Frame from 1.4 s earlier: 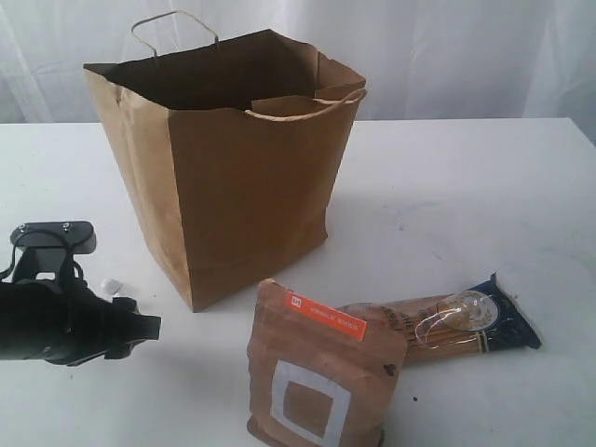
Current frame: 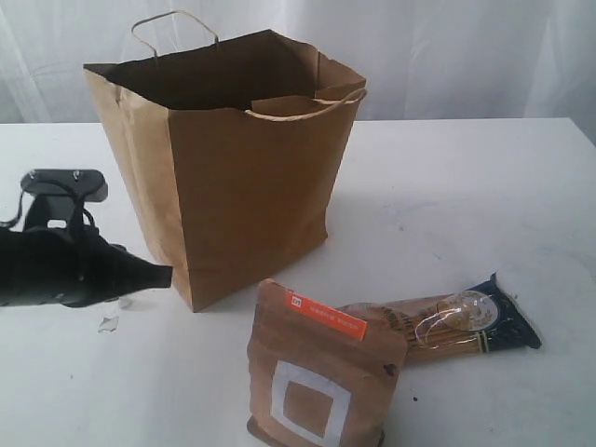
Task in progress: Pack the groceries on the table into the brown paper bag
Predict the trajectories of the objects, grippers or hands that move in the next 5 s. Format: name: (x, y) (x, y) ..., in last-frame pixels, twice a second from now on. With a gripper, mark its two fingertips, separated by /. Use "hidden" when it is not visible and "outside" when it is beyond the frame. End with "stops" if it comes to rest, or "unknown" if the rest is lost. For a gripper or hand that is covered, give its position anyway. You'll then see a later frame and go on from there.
robot's left gripper: (132, 273)/(141, 272) (78, 153)/(88, 152) outside (208, 34)/(216, 35) (178, 16)/(229, 18) outside outside outside/(25, 111) (75, 78)/(117, 123) (76, 165)/(113, 206) outside/(1, 179)

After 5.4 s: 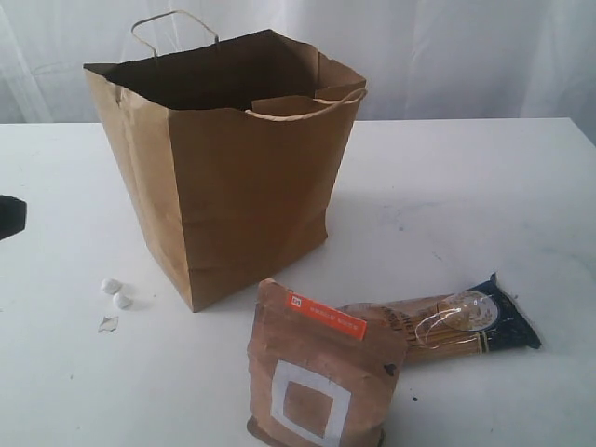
robot's left gripper: outside/(24, 206) outside/(79, 248) (44, 255)/(117, 251) (74, 281)/(139, 274) (75, 285)/(138, 276) (85, 289)/(143, 280) (101, 290)/(119, 288) (81, 240)/(93, 238) (24, 72)/(37, 68) (134, 36)/(146, 34) (119, 46)/(173, 37)

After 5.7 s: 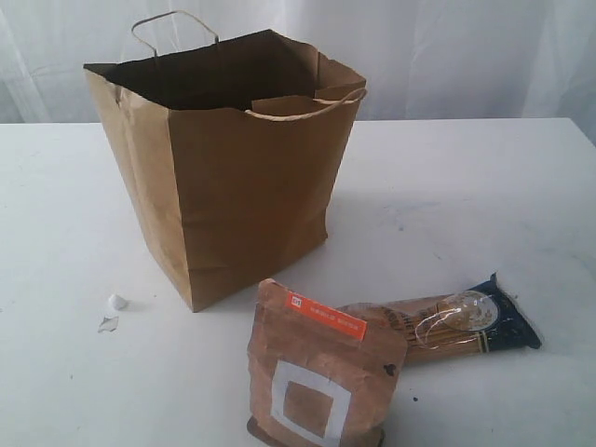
robot's left gripper: outside outside/(3, 245) (19, 298)/(102, 296) (35, 302)/(112, 293) (62, 310)/(134, 307) (79, 299)/(147, 296) (98, 304)/(135, 303) (104, 269)/(114, 268) (8, 145)/(20, 143) (91, 48)/(103, 48) (162, 65)/(219, 70)

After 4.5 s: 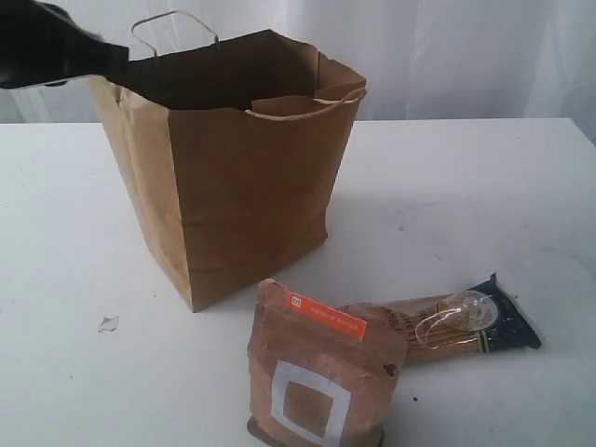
robot's left gripper: (91, 48)/(103, 48) (162, 65)/(219, 70) (84, 7)/(157, 6) outside outside (34, 259)/(38, 260) (5, 373)/(8, 374) outside (4, 390)/(7, 392) stops

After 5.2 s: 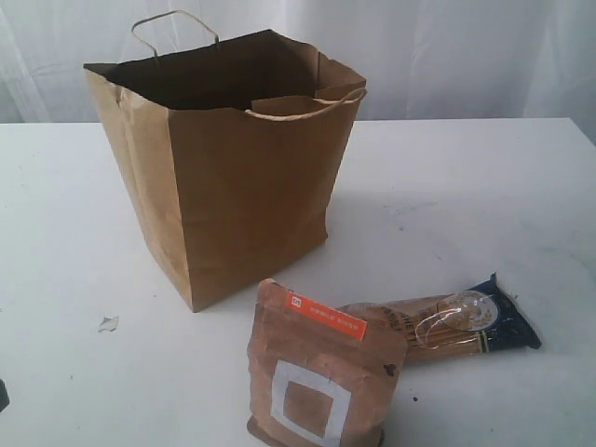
brown pouch with orange label: (323, 369) (323, 369) (323, 369) (323, 369) (323, 369) (323, 369) (323, 369) (319, 370) (233, 313) (147, 112) (179, 37)
robot's right gripper: outside outside outside outside (544, 182)/(589, 146) (355, 310)/(391, 246) (311, 353)/(343, 293) (319, 335)/(320, 334) (240, 261)/(240, 260) (132, 8)/(133, 7) outside

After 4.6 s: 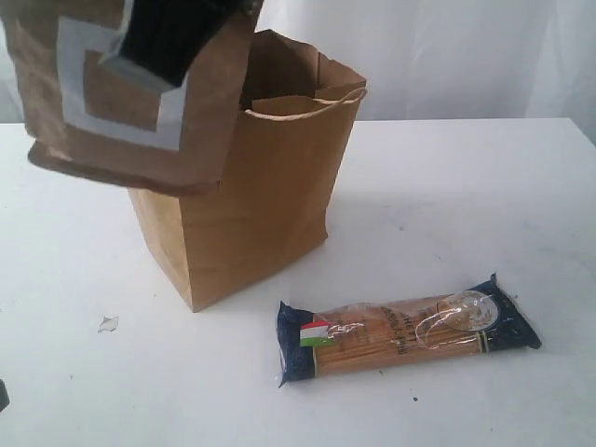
brown pouch with orange label: (130, 65) (191, 30) (229, 15) (231, 28) (233, 42) (202, 58) (177, 70) (174, 72) stops
robot's right gripper: outside outside outside outside outside outside (181, 49)/(181, 48) (175, 76)/(210, 23) (194, 29)/outside outside (286, 188)/(322, 108)

